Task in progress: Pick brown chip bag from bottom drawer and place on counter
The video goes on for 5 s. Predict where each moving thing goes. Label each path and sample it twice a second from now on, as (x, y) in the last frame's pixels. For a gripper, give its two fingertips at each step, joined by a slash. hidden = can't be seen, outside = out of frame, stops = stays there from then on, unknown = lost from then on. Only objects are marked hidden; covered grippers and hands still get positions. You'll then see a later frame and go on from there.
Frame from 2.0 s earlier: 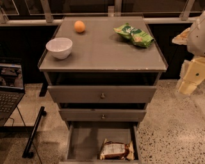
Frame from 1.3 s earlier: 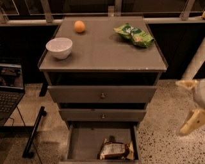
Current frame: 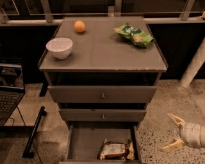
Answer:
robot gripper: (168, 114)/(160, 150) (169, 115)/(160, 150) (171, 119)/(158, 149) (166, 123)/(152, 147) (160, 129)/(147, 150) (154, 133)/(143, 153) (146, 138)/(138, 154) (140, 141)/(132, 155) (139, 140)/(131, 155) stops

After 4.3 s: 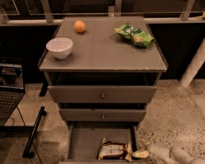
robot gripper: (140, 139)/(132, 155) (139, 139)/(132, 155) (139, 138)/(130, 155) (139, 138)/(129, 155) (139, 138)/(129, 155) (137, 138)/(128, 154) (134, 137)/(128, 153) (132, 137)/(127, 153) (131, 137)/(126, 152) (131, 137)/(125, 153) (128, 139)/(121, 156)

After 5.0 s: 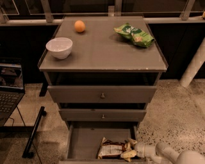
brown chip bag: (114, 150) (113, 150) (113, 149) (113, 149) (113, 149) (115, 148) (121, 143) (125, 140) (127, 140) (128, 141) (129, 142)
robot gripper: (128, 139)/(121, 156) (126, 141)/(120, 153) (124, 144)/(121, 151) (123, 146)/(121, 150) (123, 146)/(121, 150) (124, 145)/(123, 149) (131, 141)/(130, 145) (136, 138)/(136, 143) (139, 138)/(138, 142) (142, 138)/(142, 144) (145, 139)/(146, 145)

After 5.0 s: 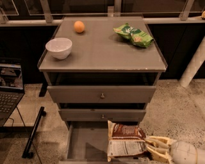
brown chip bag: (129, 142) (129, 135) (129, 128) (127, 119) (123, 104) (120, 90) (118, 79) (123, 67) (128, 51) (134, 35) (139, 23)
robot gripper: (145, 139)/(146, 145) (146, 132)/(147, 138) (146, 125)/(147, 131) (146, 114)/(146, 120) (142, 95)/(144, 102) (139, 78)/(141, 85) (136, 64)/(138, 71) (144, 51)/(146, 58) (151, 32)/(153, 40) (157, 17)/(159, 23) (163, 7)/(163, 14)

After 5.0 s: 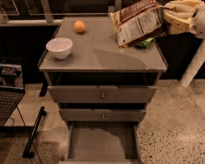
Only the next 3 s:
brown chip bag: (139, 23) (140, 22) (141, 27) (139, 35) (139, 36) (140, 43) (142, 49)
robot gripper: (163, 7)/(163, 14) (162, 8)/(161, 15) (160, 15)/(160, 21) (156, 25)/(155, 30) (156, 25)/(155, 30) (161, 21)/(151, 34) (175, 12)/(147, 45)

